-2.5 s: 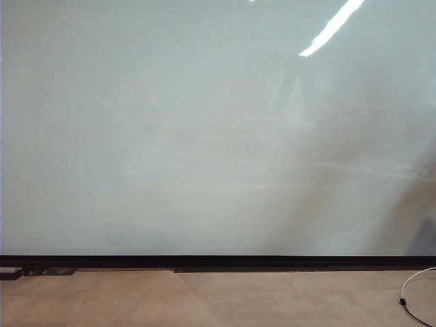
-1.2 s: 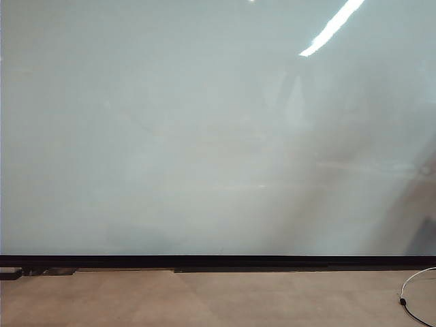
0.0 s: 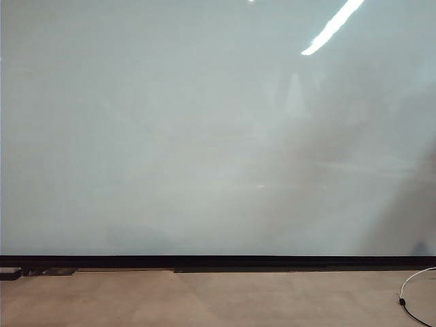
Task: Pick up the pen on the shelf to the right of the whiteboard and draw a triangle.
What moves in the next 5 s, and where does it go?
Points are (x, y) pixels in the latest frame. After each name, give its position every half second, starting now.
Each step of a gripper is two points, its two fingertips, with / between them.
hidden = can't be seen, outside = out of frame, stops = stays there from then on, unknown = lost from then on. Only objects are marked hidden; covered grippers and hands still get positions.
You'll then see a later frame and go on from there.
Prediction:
black and white marker pen: hidden hidden (435, 40) (341, 39) (267, 38) (266, 34) (258, 38) (253, 54) (243, 76) (234, 99) (227, 119)
robot's right gripper: outside outside outside (315, 28)/(319, 30) (269, 25)/(273, 27) (270, 22)/(275, 23) (264, 32)/(268, 33) (260, 50)/(264, 51) (250, 74)/(254, 75) (240, 101)/(243, 102) (233, 118)/(237, 118)

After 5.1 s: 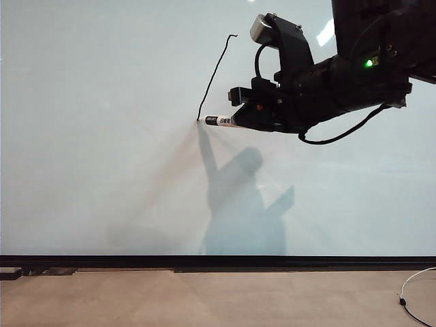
black and white marker pen: (227, 121) (222, 139) (220, 140) (220, 140) (228, 137) (250, 135) (278, 135) (302, 137) (318, 138) (342, 136) (340, 134)
robot's right gripper: (233, 120)/(237, 120) (227, 141)/(231, 142) (225, 139)/(229, 139) (228, 138)/(232, 138) (240, 134)/(244, 134) (247, 134)/(250, 133) (291, 132)/(296, 132) (312, 134)/(316, 134) (320, 135)/(324, 134) (351, 133)/(355, 132) (346, 127)/(351, 126)

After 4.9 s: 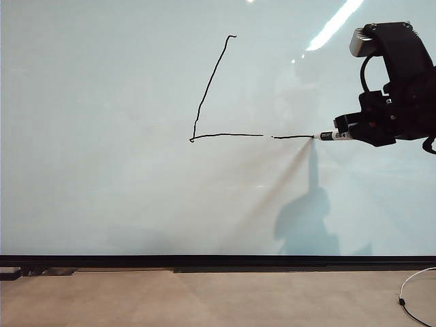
black and white marker pen: (342, 136) (335, 129) (332, 125) (331, 116) (330, 103) (325, 93) (305, 76) (300, 71) (294, 60) (286, 45) (278, 34)
robot's right gripper: (349, 130)/(353, 129) (340, 121)/(344, 120) (338, 114)/(342, 113) (336, 101)/(341, 100) (333, 86)/(337, 85) (330, 79)/(334, 78) (311, 57)/(315, 56) (309, 52)/(313, 52) (299, 38)/(303, 37) (290, 22)/(294, 22) (285, 8)/(289, 8)

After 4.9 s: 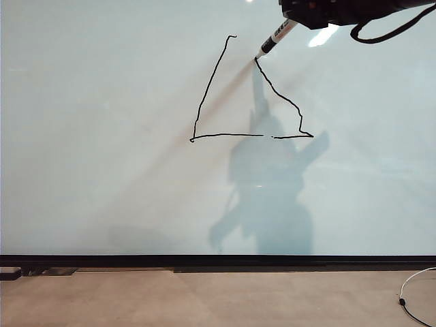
black and white marker pen: (279, 34) (270, 33) (258, 20) (256, 15) (253, 11) (336, 16) (408, 50) hidden hidden hidden hidden
robot's right gripper: (286, 9)/(290, 9) (277, 9)/(281, 9) outside outside outside outside (431, 16)/outside outside outside outside outside

